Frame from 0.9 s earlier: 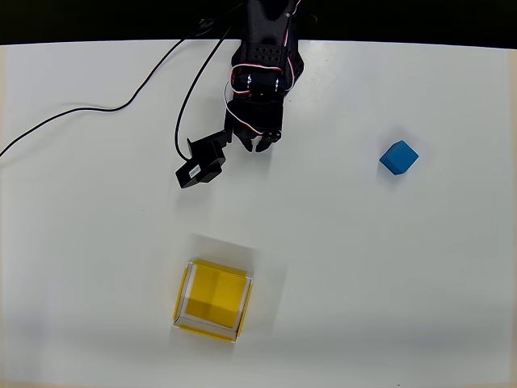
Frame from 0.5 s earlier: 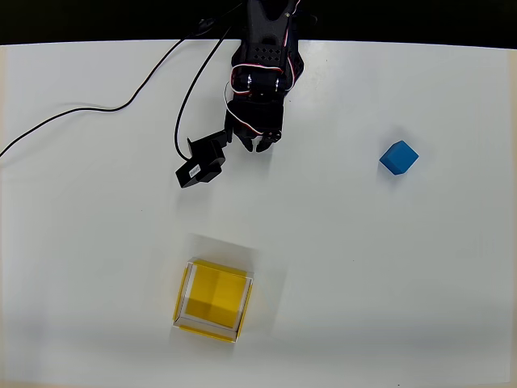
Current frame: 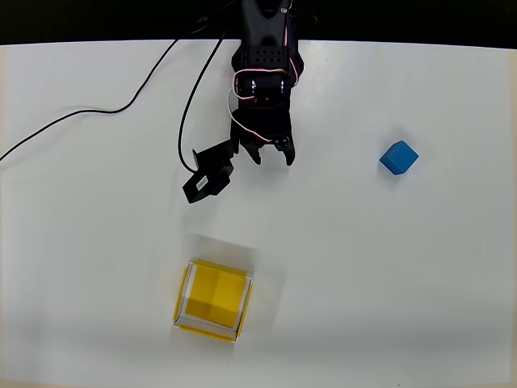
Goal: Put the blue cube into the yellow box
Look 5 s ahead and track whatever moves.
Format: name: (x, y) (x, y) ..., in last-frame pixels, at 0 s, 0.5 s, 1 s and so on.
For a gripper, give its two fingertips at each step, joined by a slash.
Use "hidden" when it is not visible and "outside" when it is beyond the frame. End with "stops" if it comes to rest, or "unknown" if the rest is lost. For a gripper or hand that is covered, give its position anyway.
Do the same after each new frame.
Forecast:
blue cube: (399, 158) (399, 158) hidden hidden hidden hidden hidden hidden hidden (258, 296) (202, 303)
gripper: (261, 164)/(285, 166) (313, 182)/(359, 177) (353, 174)/(404, 149) (382, 174)/(427, 142) (383, 173)/(424, 145) (387, 167)/(422, 143) (387, 167)/(404, 155) (374, 177)/(390, 165) (319, 252)/(339, 241) (244, 304)/(268, 298) (186, 310)/(209, 310)

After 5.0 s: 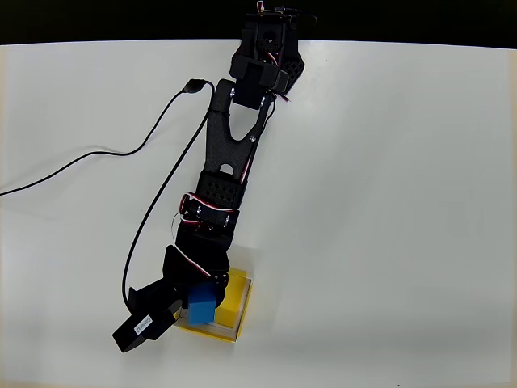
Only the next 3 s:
blue cube: (202, 303) (196, 308) (205, 302) (215, 295) stops
gripper: (186, 310)/(209, 310) (182, 314)/(204, 314) (189, 315)/(219, 317) (194, 326)/(217, 327) (237, 266)/(237, 266) (271, 193)/(271, 193) (258, 155)/(258, 155)

